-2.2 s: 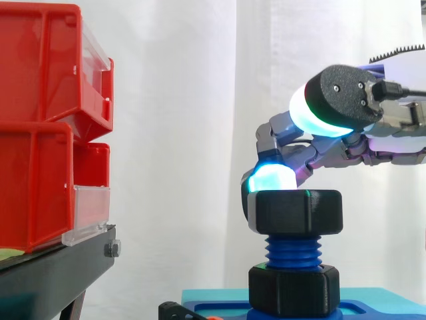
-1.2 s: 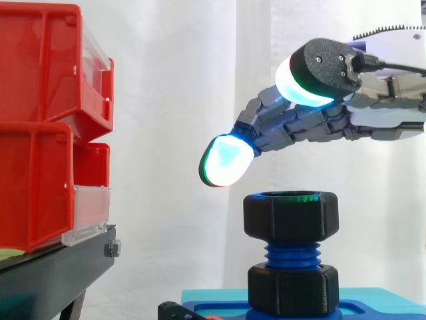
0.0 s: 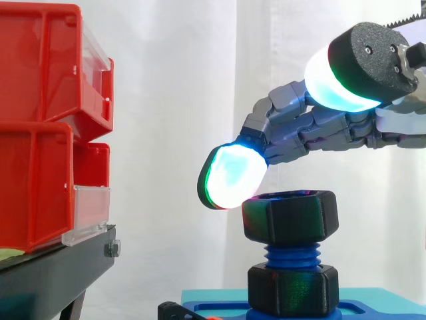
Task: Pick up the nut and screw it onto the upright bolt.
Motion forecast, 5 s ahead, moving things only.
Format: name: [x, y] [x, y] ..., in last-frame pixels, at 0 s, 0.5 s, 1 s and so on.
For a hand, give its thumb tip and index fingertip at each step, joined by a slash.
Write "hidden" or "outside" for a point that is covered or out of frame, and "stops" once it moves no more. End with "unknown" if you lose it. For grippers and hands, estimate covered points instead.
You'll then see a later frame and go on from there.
robot hand with glowing fingertips: [311, 82]/[217, 203] [308, 81]/[218, 201] [300, 86]/[228, 203] [298, 104]/[251, 206] [296, 117]/[270, 209] [299, 120]/[286, 207] [309, 123]/[303, 202] [306, 74]/[260, 168] [294, 12]/[187, 134] [284, 29]/[165, 178] [288, 42]/[183, 202]

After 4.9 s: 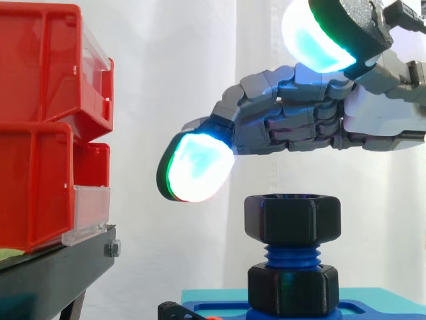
robot hand with glowing fingertips: [287, 35]/[180, 197] [293, 72]/[196, 223] [291, 102]/[209, 235] [285, 122]/[233, 239] [282, 129]/[259, 239] [276, 87]/[214, 191] [269, 34]/[152, 131] [276, 47]/[128, 151] [289, 107]/[147, 219] [292, 137]/[171, 248] [279, 126]/[200, 245]

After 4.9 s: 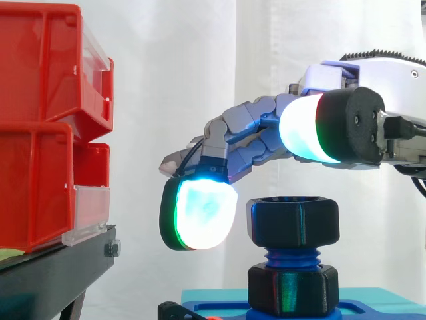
black hex nut: [294, 222] [294, 222] [296, 222] [296, 222] [296, 222] [296, 222] [296, 222] [296, 221] [298, 219] [301, 217] [294, 218]
robot hand with glowing fingertips: [281, 127]/[197, 246] [272, 121]/[214, 240] [264, 109]/[215, 215] [264, 113]/[216, 209] [281, 94]/[163, 187] [294, 100]/[143, 189] [302, 143]/[173, 228] [310, 186]/[204, 268] [311, 198]/[224, 278] [309, 181]/[232, 259] [310, 181]/[239, 263]

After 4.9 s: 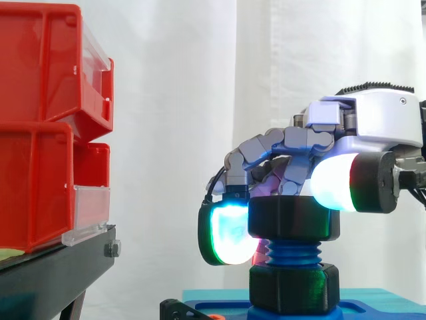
robot hand with glowing fingertips: [311, 182]/[236, 263] [305, 175]/[251, 264] [303, 142]/[261, 238] [302, 93]/[267, 194] [300, 57]/[189, 143] [328, 138]/[208, 237] [332, 143]/[218, 243] [325, 151]/[232, 245] [318, 152]/[253, 244] [315, 103]/[234, 204] [315, 60]/[208, 171]

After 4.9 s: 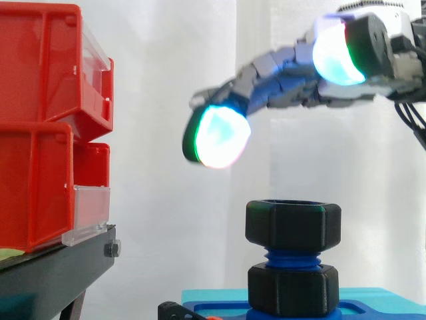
robot hand with glowing fingertips: [314, 55]/[210, 164] [319, 81]/[203, 199] [319, 77]/[199, 211] [324, 91]/[211, 223] [323, 95]/[226, 222] [321, 88]/[251, 207] [321, 84]/[275, 197] [318, 68]/[265, 177] [319, 68]/[228, 175] [321, 80]/[189, 192] [313, 81]/[193, 203]

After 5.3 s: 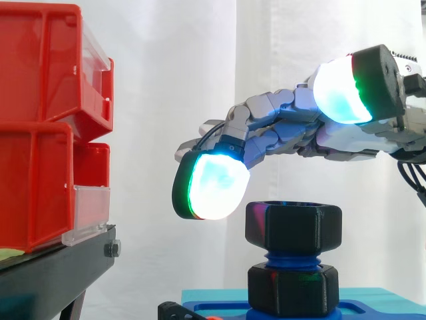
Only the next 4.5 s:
robot hand with glowing fingertips: [314, 89]/[207, 217] [313, 93]/[227, 222] [316, 104]/[224, 225] [315, 105]/[230, 222] [310, 99]/[241, 215] [306, 94]/[252, 208] [307, 98]/[239, 206] [312, 108]/[209, 206] [317, 119]/[180, 207] [317, 128]/[191, 220]

